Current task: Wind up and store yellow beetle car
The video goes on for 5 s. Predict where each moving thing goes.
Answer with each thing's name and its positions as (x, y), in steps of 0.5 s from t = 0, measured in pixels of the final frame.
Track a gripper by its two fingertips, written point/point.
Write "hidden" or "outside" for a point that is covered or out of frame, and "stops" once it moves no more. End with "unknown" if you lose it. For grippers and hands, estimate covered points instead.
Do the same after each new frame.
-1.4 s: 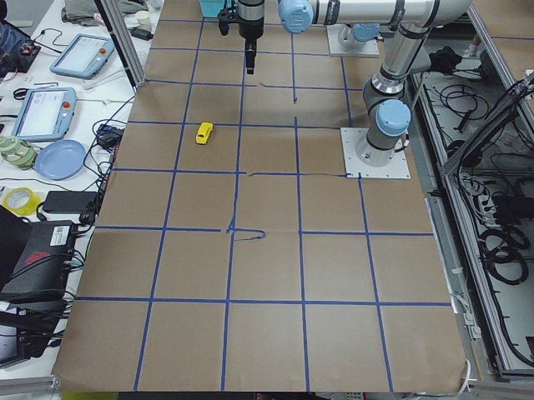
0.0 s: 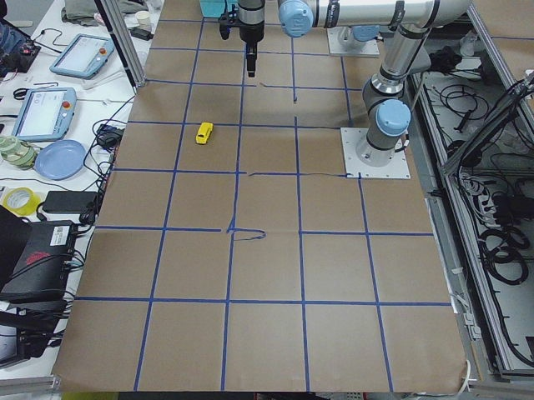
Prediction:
robot's left gripper: (252, 77)/(252, 60) (252, 78)/(252, 61) (252, 79)/(252, 62) (251, 80)/(252, 62) (250, 81)/(250, 63) (247, 84)/(241, 66) (236, 90)/(223, 74) (229, 97)/(210, 84) (229, 106)/(207, 97) (223, 111)/(202, 104) (223, 117)/(201, 113)

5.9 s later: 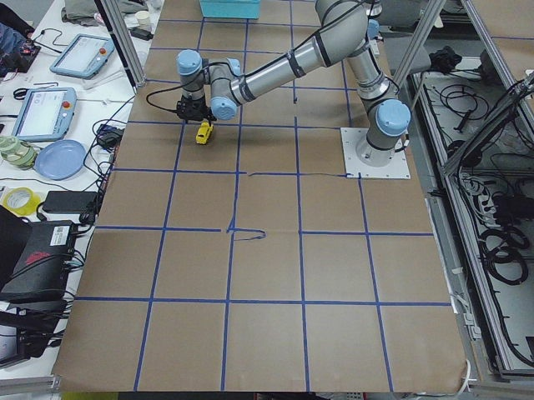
yellow beetle toy car: (204, 133) (204, 133) (204, 133) (204, 133) (205, 129) (207, 122) (209, 115) (208, 120) (207, 128) (205, 135) (204, 145)
robot's left gripper: (210, 125)/(189, 122) (211, 129)/(190, 126) (215, 131)/(195, 129) (214, 131)/(198, 130) (209, 126)/(199, 125) (212, 108)/(202, 108) (214, 108)/(205, 108) (215, 112)/(205, 113) (214, 120)/(204, 120) (211, 132)/(201, 132) (210, 142)/(200, 141)

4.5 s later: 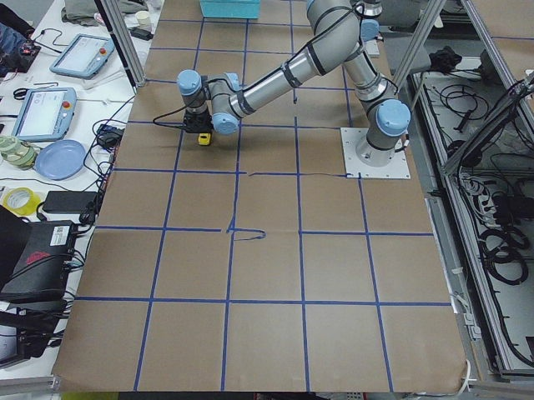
yellow beetle toy car: (205, 136) (204, 146) (204, 155) (203, 162) (205, 149) (215, 93) (225, 36) hidden hidden hidden hidden
robot's left gripper: (211, 132)/(201, 132) (210, 142)/(200, 142) (210, 153)/(199, 153) (209, 161)/(198, 161) (207, 161)/(195, 161) (209, 153)/(187, 151) (209, 138)/(192, 126) (210, 105)/(203, 91) (217, 87)/(216, 72) (225, 72)/(225, 55) (236, 75)/(237, 59)
robot's right gripper: outside outside outside outside outside outside outside outside outside outside (245, 2)/outside

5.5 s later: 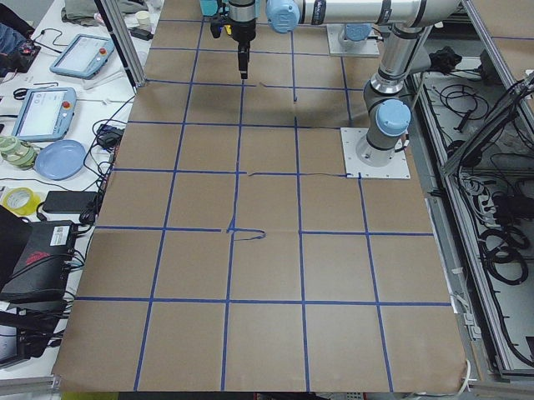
robot's right gripper: (237, 12)/(222, 7) (237, 19)/(221, 17) (239, 21)/(222, 22) (238, 23)/(222, 24) (238, 26)/(223, 27) (235, 26)/(227, 26) (234, 6)/(225, 6) outside outside outside outside

